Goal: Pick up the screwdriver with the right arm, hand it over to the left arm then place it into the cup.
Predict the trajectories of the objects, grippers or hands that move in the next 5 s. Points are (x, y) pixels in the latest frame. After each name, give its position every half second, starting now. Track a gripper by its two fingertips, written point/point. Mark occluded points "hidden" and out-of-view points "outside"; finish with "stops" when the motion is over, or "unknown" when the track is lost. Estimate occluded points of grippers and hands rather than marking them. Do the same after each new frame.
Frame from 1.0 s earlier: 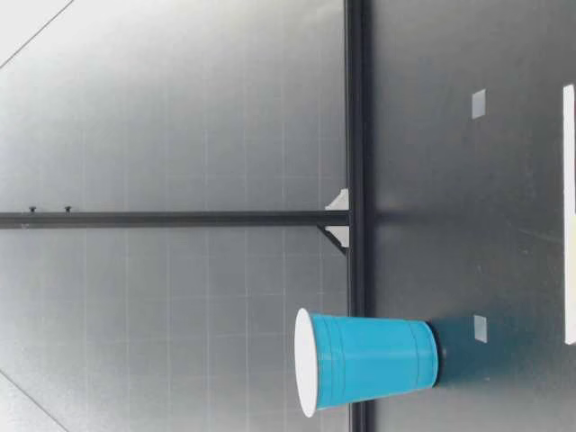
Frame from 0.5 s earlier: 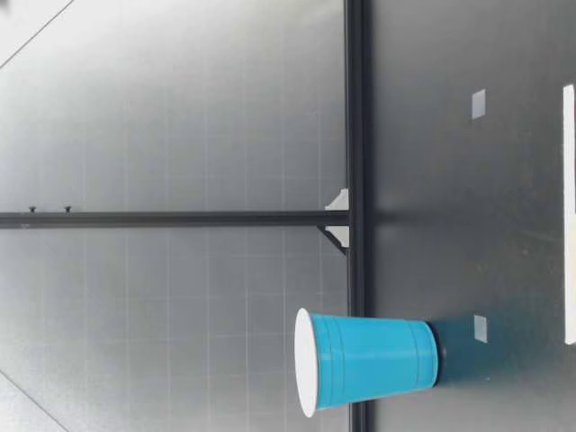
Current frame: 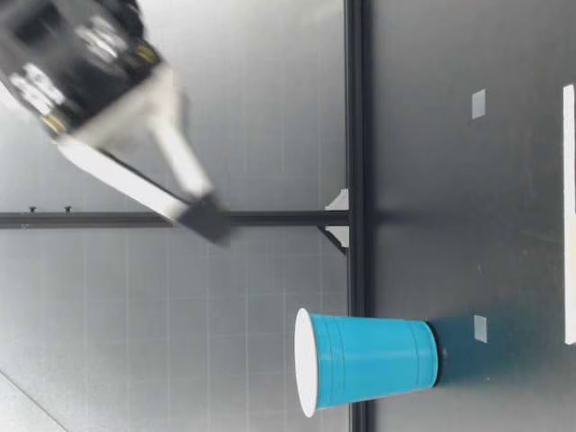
yellow-handled screwdriver: (574, 279) (574, 279) (574, 279) (574, 279) (574, 279) (574, 293) (321, 298) (191, 338) (164, 357) (162, 360) (183, 365)
right gripper: (223, 244)/(229, 233) (457, 323)/(455, 311) (543, 339)/(535, 324) (574, 340)/(574, 324) (574, 340)/(574, 324) (574, 320)/(574, 308) (320, 304)/(327, 294) (191, 345)/(199, 335) (164, 365)/(174, 353) (163, 368)/(173, 355) (144, 336)/(160, 324)
left gripper: outside outside outside outside outside outside outside (72, 430)/(92, 419) (68, 397)/(92, 378) (74, 377)/(85, 370) (103, 374)/(111, 372)

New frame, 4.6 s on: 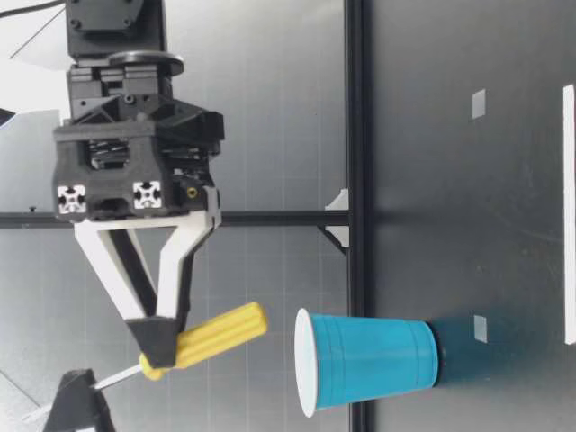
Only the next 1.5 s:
yellow-handled screwdriver: (162, 360) (188, 366) (215, 372) (241, 378)
right gripper: (163, 368)/(173, 355) (139, 328)/(157, 316) (115, 287)/(140, 278) (91, 247)/(124, 239)
left gripper: (76, 374)/(84, 371) (110, 375)/(117, 373) (145, 376)/(151, 374) (179, 377)/(184, 376)

